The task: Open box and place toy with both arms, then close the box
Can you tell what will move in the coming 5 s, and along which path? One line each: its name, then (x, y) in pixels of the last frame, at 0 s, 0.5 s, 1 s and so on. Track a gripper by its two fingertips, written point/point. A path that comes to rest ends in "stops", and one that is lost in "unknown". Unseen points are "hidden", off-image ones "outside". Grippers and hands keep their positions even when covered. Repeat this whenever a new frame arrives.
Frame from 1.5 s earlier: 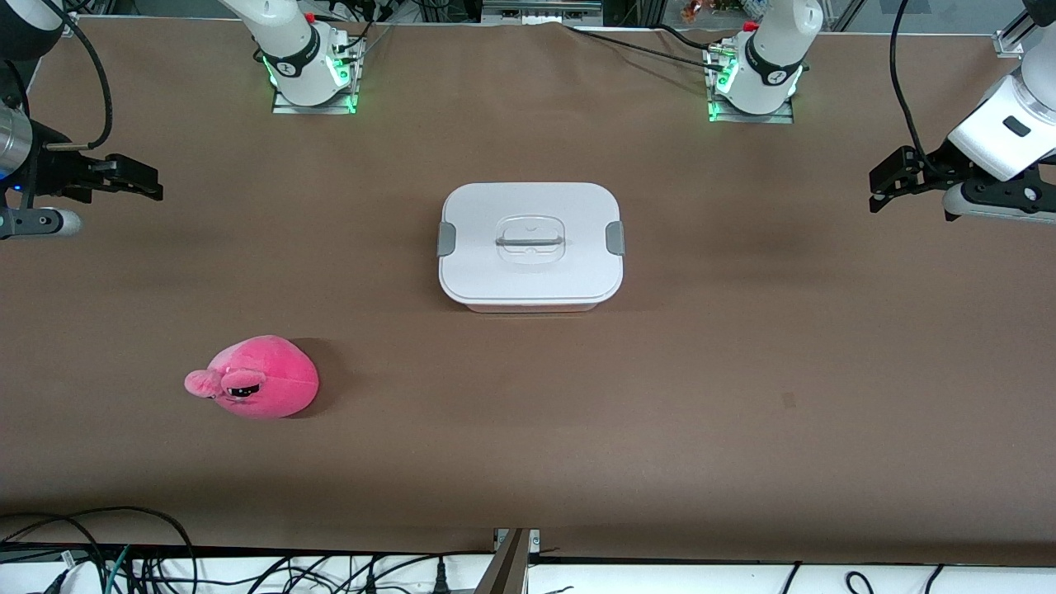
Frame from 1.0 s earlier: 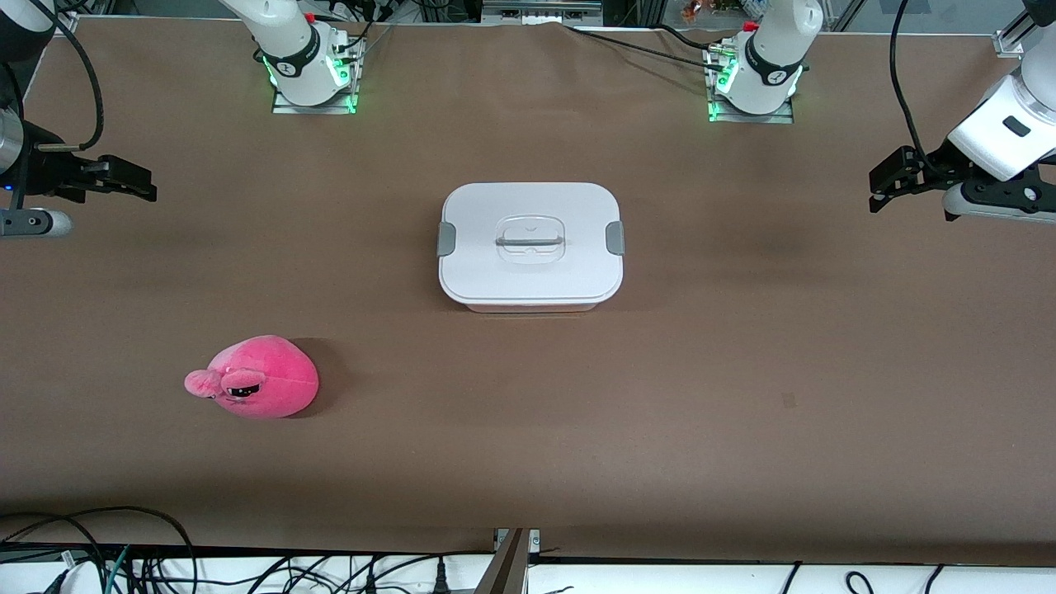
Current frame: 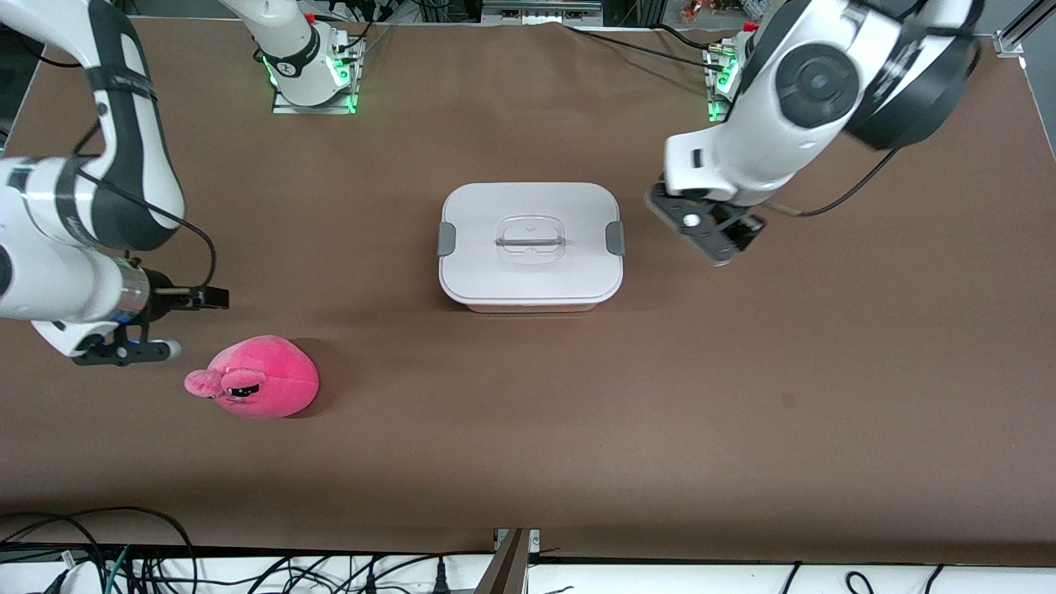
pink plush toy: (257, 378) (259, 379) (260, 381) (264, 376) (271, 363) (278, 323) (345, 270) (437, 230) (464, 235) (498, 246) (536, 259)
white box lid with grey clips: (530, 243) (530, 243) (530, 243) (530, 243) (532, 242) (567, 233) (687, 240) (787, 259) (812, 266) (810, 265) (779, 257)
robot's left gripper: (674, 205)/(719, 245) (577, 239)/(594, 288) (538, 222)/(546, 270) (537, 236)/(540, 260) (537, 241)/(537, 245) (572, 225)/(572, 229) (695, 237)/(696, 241) (798, 256)/(799, 261) (823, 263)/(823, 268) (822, 263)/(822, 267) (810, 260)/(811, 265)
robot's right gripper: (169, 305)/(223, 303) (195, 337)/(245, 335) (213, 372)/(258, 369) (237, 378)/(250, 377) (238, 365)/(238, 364) (241, 328)/(241, 328) (312, 284)/(312, 284) (427, 238)/(427, 238) (459, 248)/(461, 246) (485, 232)/(515, 211) (455, 214)/(503, 190)

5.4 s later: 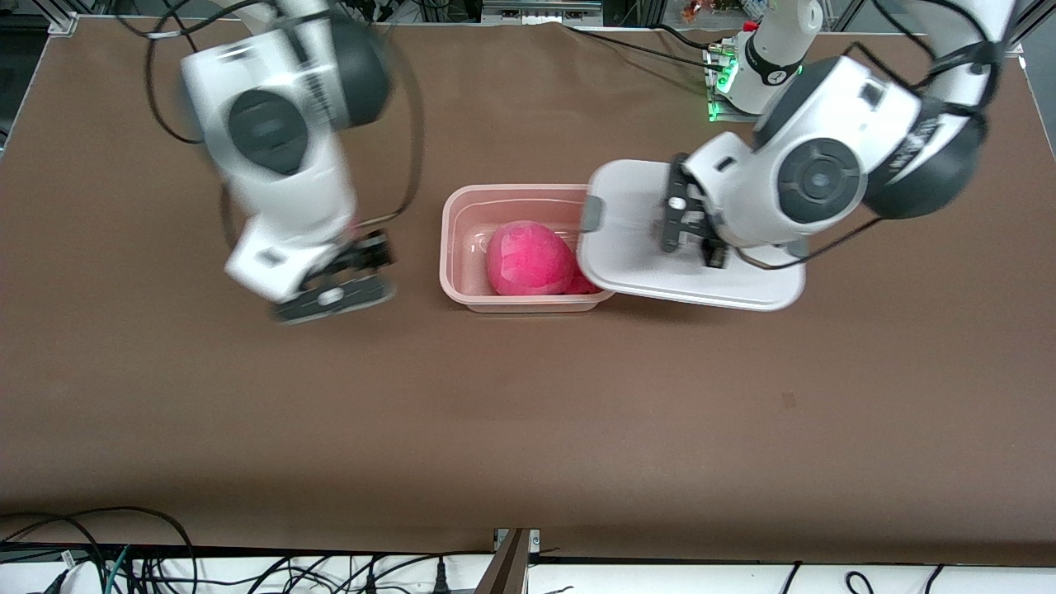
white box lid with grey clips: (693, 234) (553, 228) (527, 245) stops
robot's left gripper: (706, 232)/(705, 236) (562, 225)/(562, 229) (532, 247)/(532, 250) (538, 255)/(538, 259) (545, 246)/(545, 250) stops
robot's right gripper: (306, 285)/(370, 272) (175, 308)/(241, 309) (127, 296)/(191, 302) (50, 247)/(116, 253) (49, 212)/(115, 216) (24, 186)/(93, 188) (7, 182)/(77, 185) (37, 194)/(101, 194) (41, 196)/(105, 197) stops

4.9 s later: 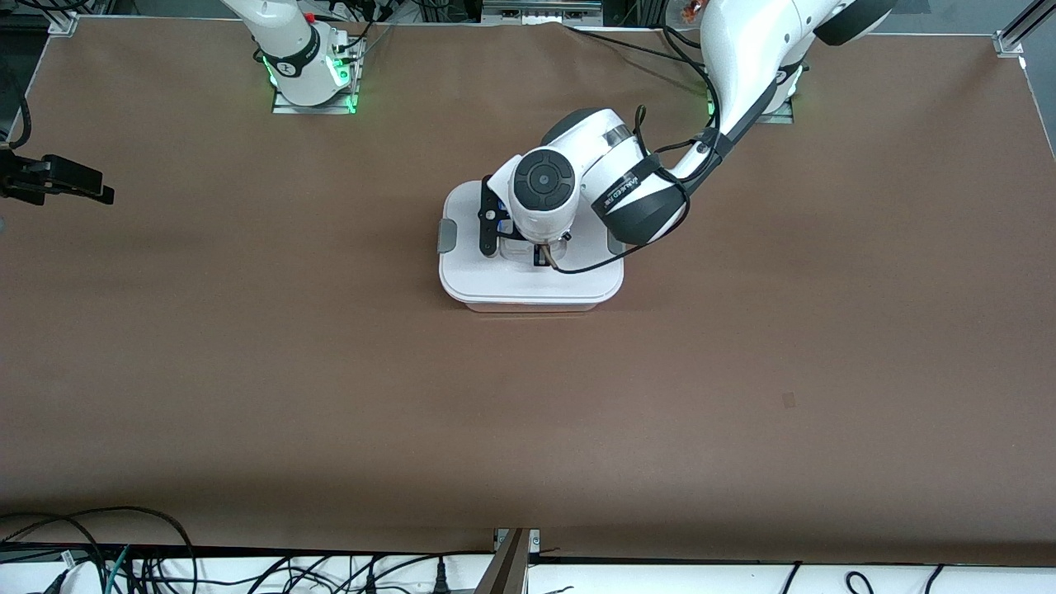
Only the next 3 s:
robot's left gripper: (542, 241)/(541, 245) (545, 239)/(545, 253) (556, 210)/(564, 258) (616, 195)/(649, 244) (769, 227)/(834, 263) (829, 232)/(902, 236) (843, 221)/(915, 221)

